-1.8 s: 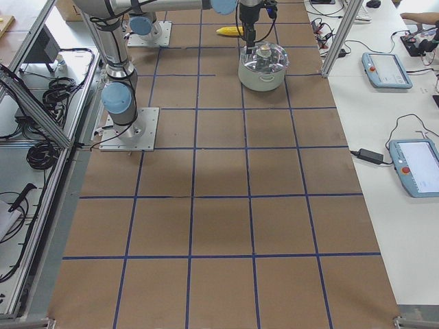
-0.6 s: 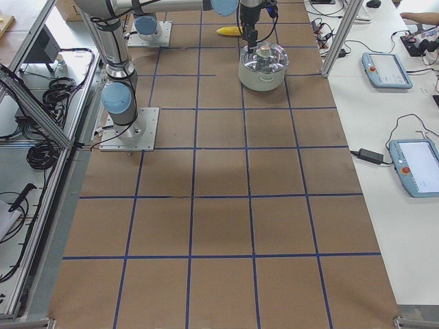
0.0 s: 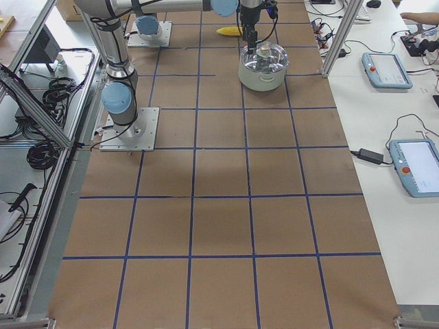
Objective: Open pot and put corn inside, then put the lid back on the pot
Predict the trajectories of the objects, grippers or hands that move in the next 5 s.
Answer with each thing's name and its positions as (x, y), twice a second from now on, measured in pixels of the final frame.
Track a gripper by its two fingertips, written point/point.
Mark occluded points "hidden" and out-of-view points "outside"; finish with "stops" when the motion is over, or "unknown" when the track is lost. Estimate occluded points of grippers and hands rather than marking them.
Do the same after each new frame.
glass pot lid: (264, 57) (264, 57) (264, 57) (264, 57) (264, 57) (264, 57) (264, 57) (265, 57) (270, 58) (276, 60) (281, 69)
right gripper: (250, 54)/(250, 47) (259, 53)/(258, 46) (266, 53)/(265, 45) (268, 53)/(267, 45) (271, 53)/(270, 45) (270, 54)/(268, 46) (268, 54)/(267, 47) (267, 54)/(266, 48) (273, 55)/(272, 50) (278, 56)/(278, 51) (284, 65)/(283, 60)

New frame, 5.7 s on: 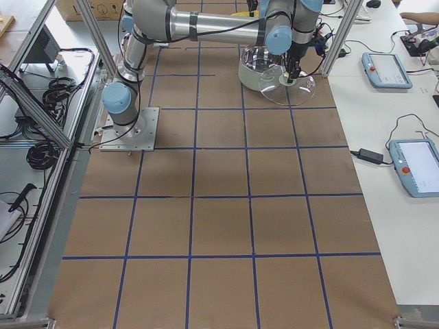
glass pot lid: (287, 86) (287, 86) (287, 86) (287, 86) (287, 85) (285, 79) (277, 65) (271, 56) (269, 56) (266, 55) (265, 55)
yellow corn cob: (248, 15) (255, 32) (261, 49) (262, 52) (263, 59) (265, 66) stops
left gripper: (252, 17)/(252, 13) (259, 34)/(259, 30) (266, 50)/(266, 46) (267, 52)/(266, 45) (266, 48)/(265, 39) (265, 39)/(264, 32) outside outside outside outside outside
right gripper: (290, 82)/(289, 77) (290, 83)/(289, 78) (289, 83)/(289, 78) (289, 83)/(289, 78) (290, 81)/(289, 77) (288, 75)/(287, 70) (280, 61)/(279, 56) (274, 52)/(273, 48) (272, 51)/(271, 47) (269, 51)/(268, 47) (268, 51)/(267, 47)

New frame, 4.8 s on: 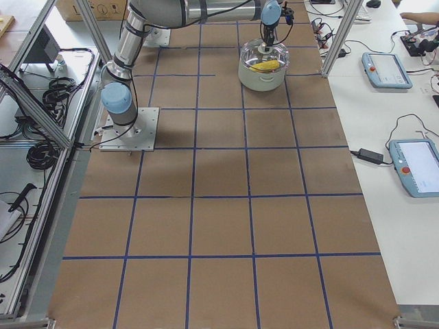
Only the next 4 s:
right gripper: (268, 51)/(267, 47) (268, 52)/(267, 48) (268, 53)/(267, 48) (269, 55)/(268, 48) (274, 60)/(273, 53) (280, 65)/(278, 57) (281, 68)/(279, 60) (266, 64)/(265, 56) (252, 60)/(250, 53)

